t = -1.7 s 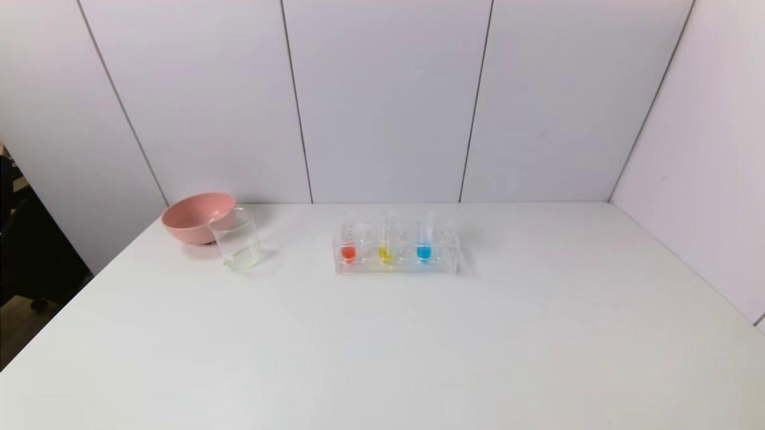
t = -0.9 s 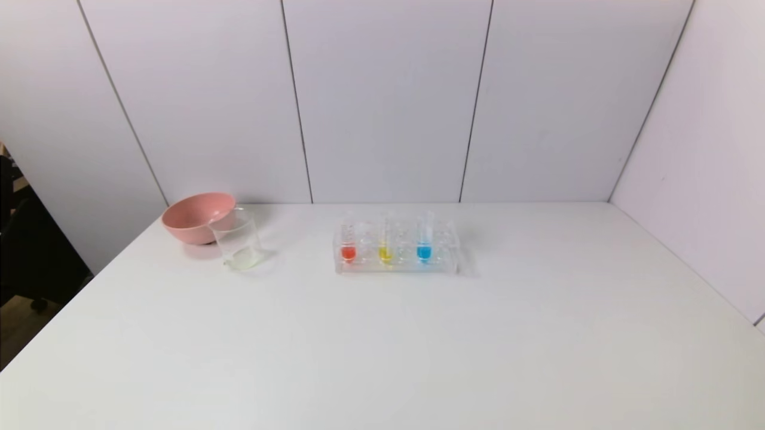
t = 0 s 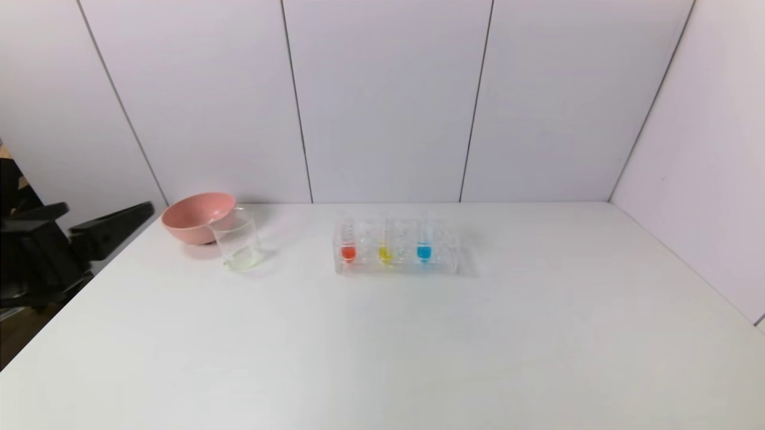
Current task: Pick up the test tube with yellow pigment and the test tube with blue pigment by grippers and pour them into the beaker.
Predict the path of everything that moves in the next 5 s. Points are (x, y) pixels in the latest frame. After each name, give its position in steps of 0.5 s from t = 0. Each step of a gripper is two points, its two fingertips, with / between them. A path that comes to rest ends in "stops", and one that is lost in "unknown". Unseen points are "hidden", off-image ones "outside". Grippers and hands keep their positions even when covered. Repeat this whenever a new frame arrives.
robot's left gripper: (52, 220)/(129, 217) (224, 193)/(290, 194) (310, 209)/(371, 208) (352, 230)/(410, 230) (359, 233)/(411, 231) (357, 231)/(406, 229) (355, 224)/(401, 222) (350, 221)/(393, 220) (360, 222)/(374, 222) (360, 222)/(373, 222) (362, 213)/(375, 213)

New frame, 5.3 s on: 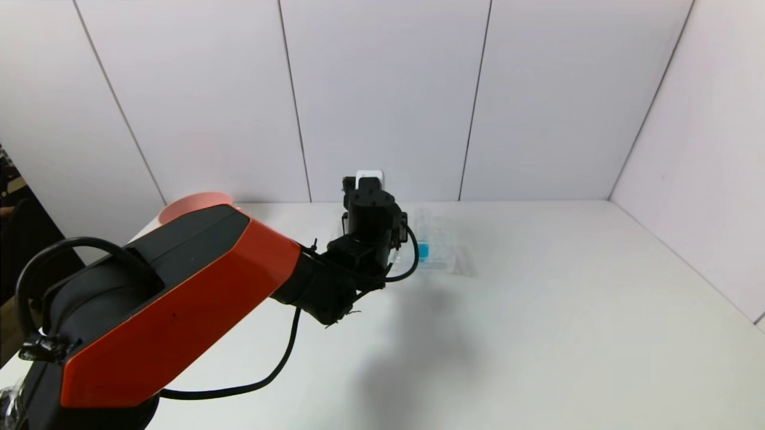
test tube with yellow liquid: hidden hidden hidden hidden (234, 147) (156, 158) (127, 163) (124, 165) (128, 161) (141, 179) (150, 189)
robot's left gripper: (367, 204)/(380, 204) (377, 184)/(392, 184) (377, 160)/(393, 160) (311, 133)/(328, 132) (217, 132)/(235, 131) (149, 147)/(167, 144) (128, 151)/(145, 149) (127, 154)/(143, 154) (141, 147)/(155, 149) (158, 169)/(167, 173) (167, 177)/(174, 187)

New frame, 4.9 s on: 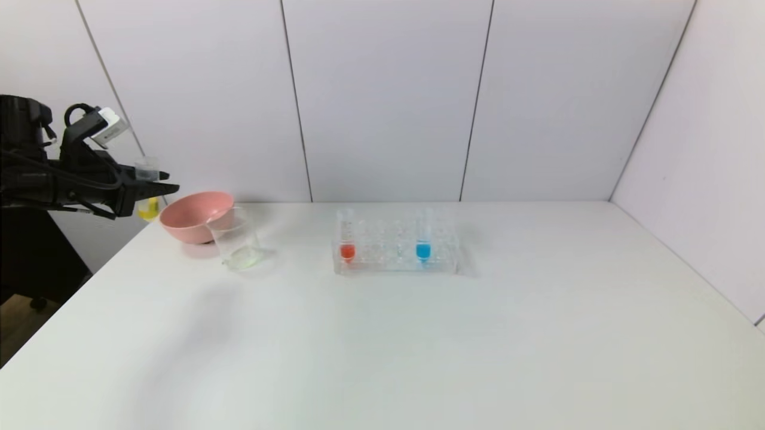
test tube with yellow liquid: (148, 189) (154, 189) (167, 189) (184, 190) (173, 206) (171, 207) (174, 209) (177, 211) (183, 211) (188, 210) (193, 209)
robot's left gripper: (166, 178)/(174, 186) (174, 181)/(177, 194) (191, 185)/(192, 199) (206, 186)/(205, 199) (197, 209)/(195, 222) (190, 212)/(187, 226) (191, 213)/(189, 227) (190, 215)/(188, 228) (191, 214)/(189, 227) (196, 212)/(194, 225) (197, 209)/(195, 222)

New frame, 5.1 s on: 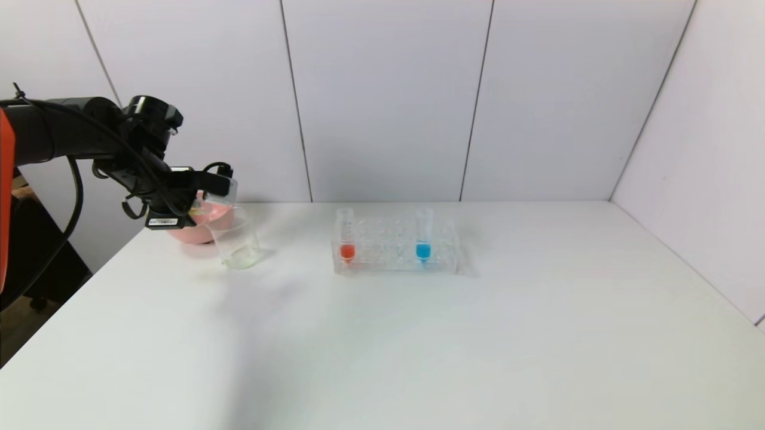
test tube with yellow liquid: (194, 209) (196, 208) (197, 208) (198, 207) (199, 207) (199, 206) (198, 205) (197, 203) (198, 203) (196, 188) (173, 177)
robot's left gripper: (198, 208)/(196, 221) (195, 207)/(194, 220) (196, 208)/(195, 221) (196, 208)/(195, 221) (195, 206)/(193, 220) (193, 205)/(191, 218) (191, 202)/(189, 215) (190, 199)/(187, 213) (191, 200)/(188, 213) (202, 191)/(203, 205) (194, 172)/(202, 179)

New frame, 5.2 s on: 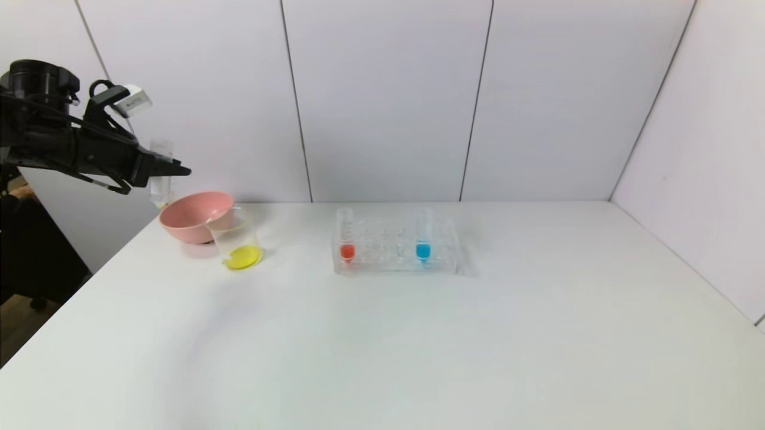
test tube with yellow liquid: (160, 174) (171, 178) (189, 196) (198, 214) (206, 221) (208, 222) (208, 222) hidden hidden hidden hidden
robot's left gripper: (178, 165)/(186, 170) (186, 166)/(192, 170) (203, 186)/(208, 190) (202, 193)/(214, 201) (190, 174)/(210, 190) (184, 140)/(205, 159) (217, 116)/(242, 104) (271, 93)/(319, 57) (324, 161)/(394, 162) (368, 202)/(429, 209) (379, 219)/(434, 228)

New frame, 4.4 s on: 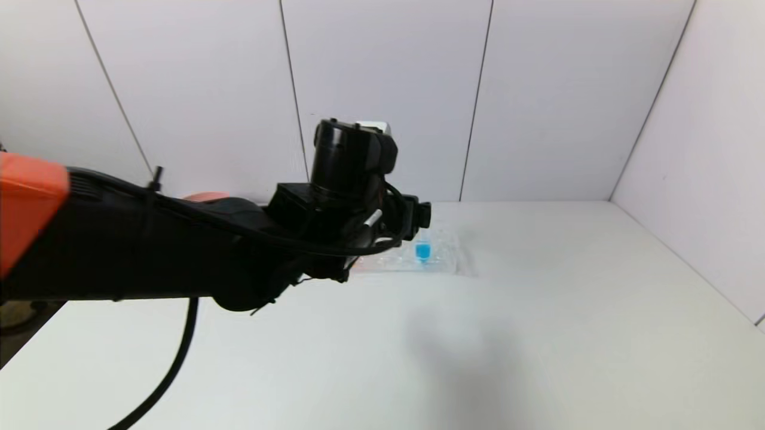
robot's left gripper: (362, 195)/(424, 203) (377, 218)/(433, 226) (392, 214)/(445, 221) (401, 219)/(452, 227) (402, 223)/(451, 229) (401, 222)/(440, 227) (415, 223)/(426, 224) (415, 221)/(426, 223) (416, 217)/(427, 218) (417, 198)/(428, 200) (418, 176)/(430, 178)

